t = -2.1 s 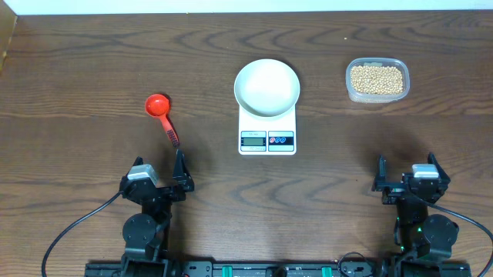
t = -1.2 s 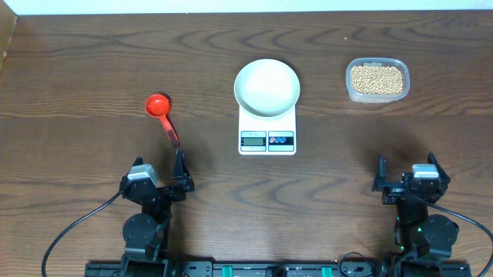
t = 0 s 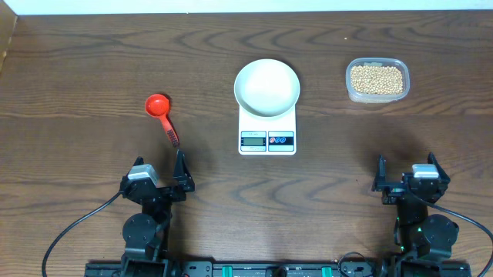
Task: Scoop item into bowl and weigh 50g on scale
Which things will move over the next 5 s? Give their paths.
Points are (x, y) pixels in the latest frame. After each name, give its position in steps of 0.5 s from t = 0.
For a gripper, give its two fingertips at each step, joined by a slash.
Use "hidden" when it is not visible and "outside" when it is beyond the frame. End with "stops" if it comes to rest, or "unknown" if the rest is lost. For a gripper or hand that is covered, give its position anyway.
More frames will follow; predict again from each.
red measuring scoop: (163, 119) (163, 119) (163, 119) (163, 119) (163, 119) (164, 119) (197, 93) (236, 64) (270, 64) (285, 76) (285, 78)
robot's left gripper: (142, 158)/(180, 153) (146, 159)/(183, 154) (142, 109)/(180, 103) (121, 81)/(153, 68) (135, 102)/(156, 94) (148, 110)/(162, 106) (154, 89)/(155, 89) (198, 48)/(199, 47) (262, 67)/(262, 66) (269, 86)/(269, 84) (267, 85)/(268, 84)
robot's right gripper: (381, 155)/(427, 154) (381, 155)/(427, 154) (381, 155)/(427, 154) (381, 155)/(427, 155) (381, 155)/(427, 155) (381, 155)/(427, 155) (381, 155)/(427, 155) (381, 155)/(427, 155) (381, 155)/(427, 155) (370, 154)/(415, 148) (365, 148)/(400, 132)

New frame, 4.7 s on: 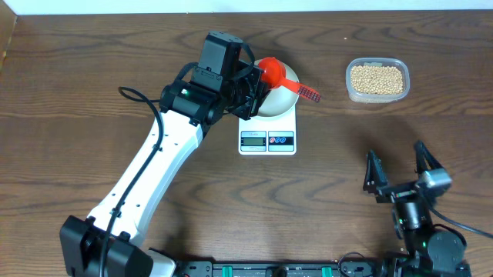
red measuring scoop: (287, 80) (284, 78) (271, 72) (264, 78) (266, 77) (269, 77) (270, 77) (280, 73) (297, 66) (328, 53) (364, 58)
robot's left gripper: (270, 86)/(270, 85) (266, 84)/(267, 83) (251, 78)/(252, 76) (242, 87)/(242, 86) (248, 85)/(249, 84) (251, 86)/(252, 85) (252, 87)/(252, 85) (248, 106)/(254, 80) (247, 85)/(266, 67) (230, 98)/(257, 93) (246, 123)/(252, 123)
robot's right gripper: (371, 151)/(414, 142) (361, 129)/(393, 110) (330, 67)/(341, 49) (288, 73)/(297, 63) (284, 73)/(291, 71) (271, 80)/(274, 79) (272, 79)/(273, 79) (274, 78)/(274, 78) (299, 67)/(299, 67) (330, 55)/(330, 55) (367, 59)/(367, 59)

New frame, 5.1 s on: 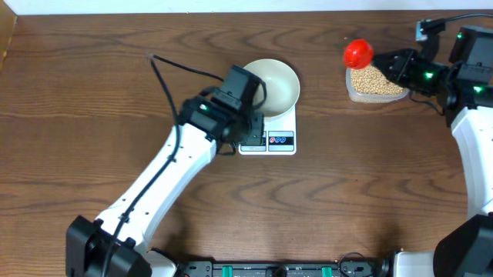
red measuring scoop: (373, 60) (398, 64) (401, 67) (402, 70) (401, 70) (401, 71) (401, 72) (401, 72) (401, 72) (403, 70) (405, 68)
robot's left gripper: (252, 131)/(253, 131) (270, 143)/(271, 143) (273, 141)/(274, 142) (274, 139)/(275, 139) (274, 137)/(275, 137) (274, 137)/(275, 138) (274, 137)/(275, 138) (272, 138)/(273, 139) (266, 132)/(267, 132) (217, 104)/(219, 104) (234, 114)/(235, 114)
robot's right gripper: (375, 59)/(375, 59) (398, 63)/(398, 63) (400, 67)/(400, 67) (401, 68)/(401, 68) (400, 69)/(400, 69) (400, 70)/(400, 70) (400, 70)/(400, 70) (400, 70)/(400, 70) (400, 70)/(400, 70) (402, 67)/(402, 67) (404, 67)/(404, 67)

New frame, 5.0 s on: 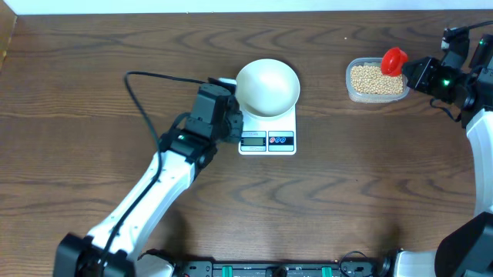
red measuring scoop: (405, 68) (404, 74) stops
robot's left gripper: (234, 114)/(235, 114) (268, 138)/(269, 138) (272, 140)/(274, 140) (272, 137)/(273, 138) (272, 137)/(273, 137) (273, 136)/(274, 137) (274, 140)/(275, 140) (270, 139)/(271, 140) (268, 129)/(270, 130) (271, 137)/(272, 137) (273, 137)/(274, 138)
robot's right gripper: (404, 67)/(404, 67) (402, 73)/(402, 73) stops

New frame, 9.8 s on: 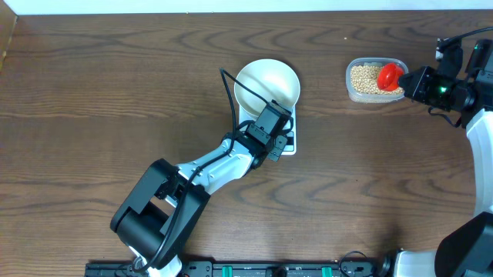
robot's left gripper: (272, 137)/(273, 137) (274, 139)/(275, 140) (274, 139)/(275, 140) (278, 120)/(279, 121) (243, 128)/(244, 129) (235, 143)/(236, 144) (230, 138)/(231, 138) (228, 150)/(231, 151) (226, 147)/(237, 152) (215, 145)/(246, 159) (216, 144)/(247, 158)

